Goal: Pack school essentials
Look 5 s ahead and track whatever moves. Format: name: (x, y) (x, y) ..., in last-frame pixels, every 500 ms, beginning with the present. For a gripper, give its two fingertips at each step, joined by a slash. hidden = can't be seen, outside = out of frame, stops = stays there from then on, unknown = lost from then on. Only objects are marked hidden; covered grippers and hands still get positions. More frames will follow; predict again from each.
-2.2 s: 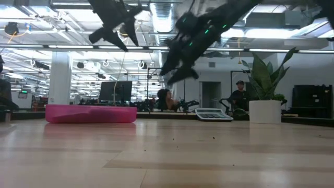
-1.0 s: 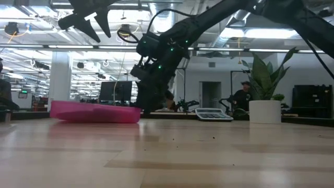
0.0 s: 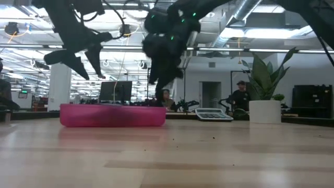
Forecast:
translucent pink pencil box: (113, 115) (113, 115) (113, 115) (113, 115) (113, 115) (113, 115) (113, 115) (113, 115) (118, 110) (124, 105) (133, 103)
robot's left gripper: (89, 79)/(99, 75) (85, 81)/(87, 81) (79, 105)/(79, 105) (104, 78)/(104, 78) (76, 66)/(76, 66) (87, 83)/(87, 83) (97, 89)/(97, 89) (97, 109)/(97, 109) (108, 111)/(108, 111) (123, 92)/(123, 92) (136, 70)/(136, 70)
robot's right gripper: (151, 84)/(157, 91) (155, 96)/(161, 99) (159, 86)/(160, 86) (157, 97)/(157, 97) (148, 82)/(148, 82) (145, 97)/(145, 97) (139, 100)/(139, 100) (140, 107)/(140, 107) (140, 109)/(140, 109) (144, 112)/(144, 112) (148, 118)/(148, 118)

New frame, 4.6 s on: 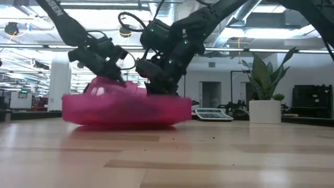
translucent pink pencil box: (125, 104) (136, 102) (146, 100) (157, 98) (156, 94) (149, 100) (146, 112) (151, 112) stops
robot's left gripper: (126, 86)/(126, 86) (138, 66)/(138, 66) (140, 65)/(140, 65) (144, 58)/(144, 58) (153, 52)/(153, 52) (151, 71)/(151, 71) (144, 92)/(144, 92) (152, 57)/(152, 57) outside outside (88, 24)/(88, 24)
robot's right gripper: (145, 115)/(145, 115) (147, 114)/(147, 114) (153, 71)/(153, 71) (204, 101)/(204, 101) (217, 83)/(217, 83) (189, 59)/(189, 59) (175, 99)/(175, 99) (178, 88)/(178, 88) (206, 4)/(207, 5) (251, 12)/(251, 13) (257, 49)/(257, 50)

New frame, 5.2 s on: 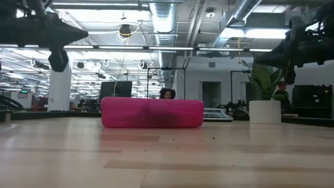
robot's left gripper: (87, 34)/(87, 34) (84, 46)/(84, 46) stops

